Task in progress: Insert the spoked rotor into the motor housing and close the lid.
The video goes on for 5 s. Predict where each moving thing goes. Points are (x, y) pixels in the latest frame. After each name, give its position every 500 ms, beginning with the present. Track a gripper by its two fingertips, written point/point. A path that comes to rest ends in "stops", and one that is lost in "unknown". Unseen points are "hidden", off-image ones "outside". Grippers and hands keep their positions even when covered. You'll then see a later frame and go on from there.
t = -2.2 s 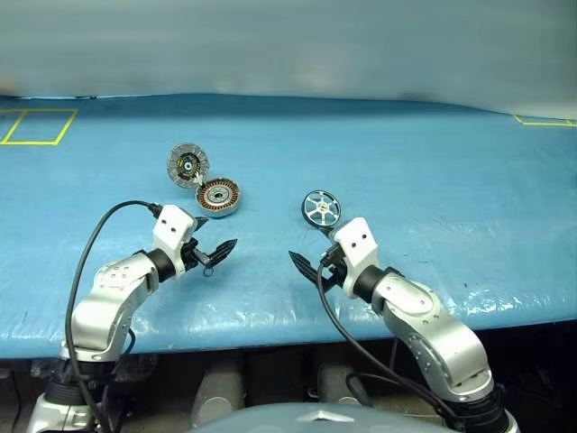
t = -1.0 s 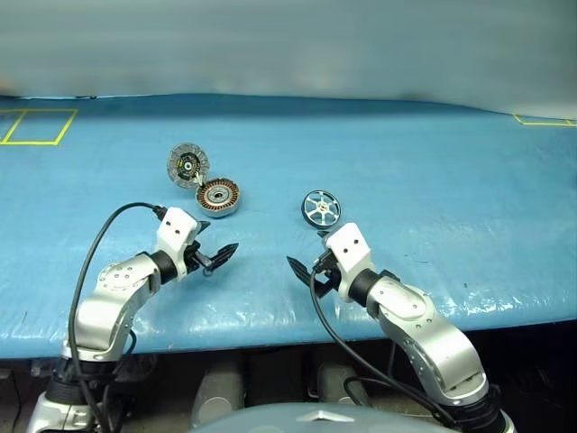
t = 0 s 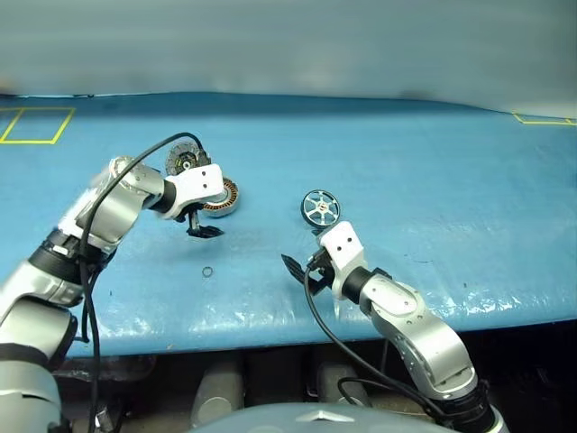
round motor housing with copper coils: (217, 198) (217, 198) (217, 198) (217, 198) (217, 198) (217, 198) (227, 210) (237, 223) (251, 235) (258, 243) (259, 245)
round hinged metal lid: (188, 165) (188, 165) (188, 165) (188, 165) hidden hidden hidden (215, 185) (232, 191) (244, 196) (246, 199)
left gripper: (221, 195)/(225, 233) (207, 186)/(208, 225) (210, 185)/(206, 224) (213, 185)/(205, 224) (217, 186)/(210, 224) (221, 190)/(215, 220) (232, 201)/(224, 231) (244, 212)/(233, 241) (261, 225)/(247, 254) (270, 233)/(247, 266) (270, 229)/(242, 269)
right gripper: (281, 254)/(312, 232) (278, 255)/(309, 233) (277, 259)/(307, 235) (276, 262)/(305, 237) (276, 263)/(305, 239) (275, 263)/(306, 240) (275, 263)/(306, 240) (276, 263)/(306, 240) (280, 264)/(310, 243) stops

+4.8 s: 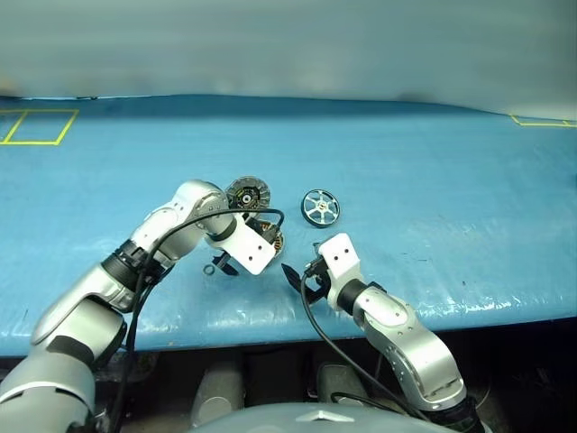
small dark ring: (207, 272) (207, 272) (207, 272) (207, 272) (207, 272) (207, 270) (215, 239) (259, 239) stops
left gripper: (271, 235)/(238, 275) (269, 220)/(249, 259) (236, 231)/(246, 260) (197, 246)/(230, 262) (202, 254)/(224, 264) (208, 262)/(218, 266) (217, 231)/(226, 237) (258, 232)/(267, 240) (257, 232)/(273, 245) (255, 233)/(279, 251) (253, 233)/(264, 242)
right gripper: (281, 263)/(313, 244) (282, 263)/(314, 244) (284, 263)/(316, 243) (285, 262)/(316, 241) (284, 272)/(315, 249) (284, 279)/(315, 255) (283, 275)/(314, 251) (287, 275)/(318, 252) stops

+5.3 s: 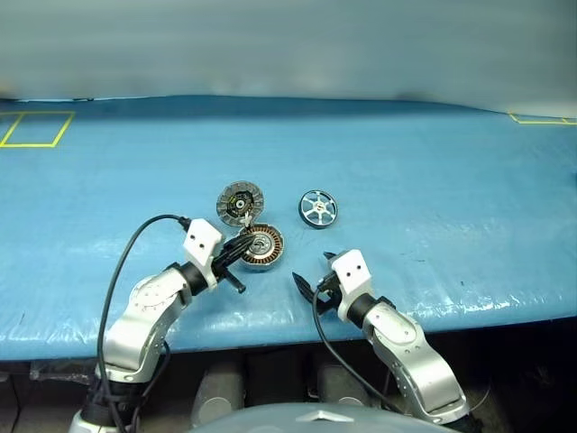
left gripper: (252, 234)/(256, 236) (232, 251)/(235, 254) (227, 262)/(230, 264) (228, 265)/(231, 267) (231, 265)/(234, 268) (233, 266)/(236, 268) (236, 265)/(239, 267) (239, 264)/(242, 266) stops
right gripper: (292, 272)/(323, 253) (290, 251)/(312, 235) (271, 244)/(278, 239) (260, 244)/(263, 242) (256, 244)/(259, 242) (254, 244)/(258, 241) (271, 237)/(279, 230) (293, 229)/(307, 217) (314, 224)/(334, 207) (316, 220)/(335, 206) (316, 219)/(332, 207)

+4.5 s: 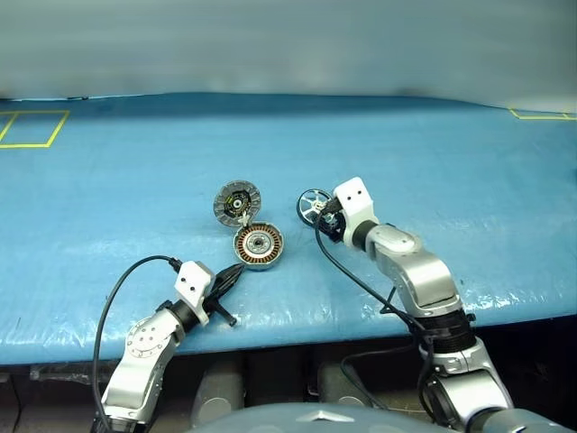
spoked rotor: (316, 208) (316, 208) (315, 208) (314, 207) (314, 206) (314, 205) (315, 207) (313, 206) (299, 205) (276, 225) (263, 238)
right gripper: (316, 220)/(335, 206) (316, 219)/(332, 207) (316, 219)/(329, 208) (315, 217)/(327, 206) (311, 213)/(324, 201) (306, 208)/(320, 195) (312, 213)/(321, 204) (311, 212)/(319, 204) (298, 213)/(305, 205) (277, 232)/(283, 224) (265, 244)/(271, 236)

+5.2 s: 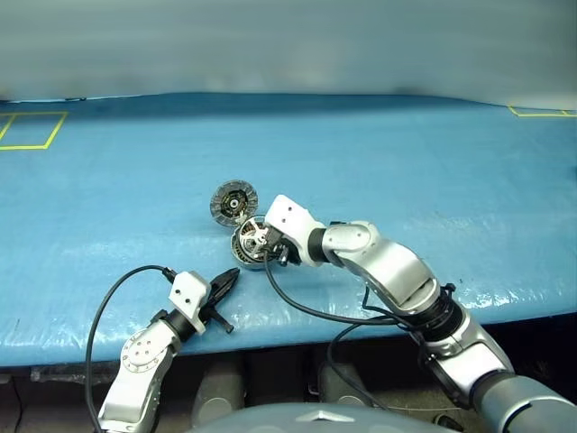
round hinged metal lid: (234, 203) (233, 202) (234, 202) (235, 202) (237, 203) (237, 203) (237, 203) (237, 203) (241, 207) (245, 210) (253, 226)
left gripper: (237, 267)/(240, 270) (238, 268)/(241, 271) (239, 269)/(242, 272) (239, 269)/(242, 272) (236, 268)/(238, 270) (227, 264)/(230, 266) (198, 226)/(202, 228) (197, 191)/(199, 194) (221, 193)/(223, 195) (245, 194)/(247, 197) (258, 210)/(260, 212)
right gripper: (262, 244)/(269, 236) (261, 244)/(267, 235) (255, 239)/(261, 231) (259, 246)/(266, 236) (260, 242)/(270, 228) (259, 228)/(275, 212) (292, 260)/(296, 256) (289, 262)/(293, 259) (292, 262)/(295, 259) stops

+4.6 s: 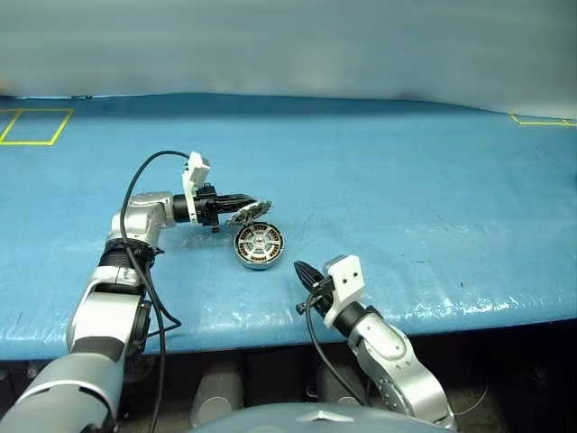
round hinged metal lid: (249, 213) (254, 229) (258, 242) (258, 242) (258, 242) (257, 242) stops
left gripper: (255, 198)/(257, 201) (259, 212)/(260, 215) (258, 221)/(260, 224) (240, 217)/(244, 219) (222, 239)/(226, 242) (220, 239)/(224, 241) (222, 239)/(225, 241) (225, 239)/(228, 241) stops
right gripper: (294, 263)/(298, 261) (295, 261)/(299, 259) (291, 255)/(299, 251) (268, 241)/(292, 226) (246, 252)/(273, 229) (241, 250)/(267, 227) (240, 249)/(263, 226) (239, 249)/(260, 224) (242, 250)/(261, 224) (242, 253)/(257, 226) (241, 250)/(256, 223)

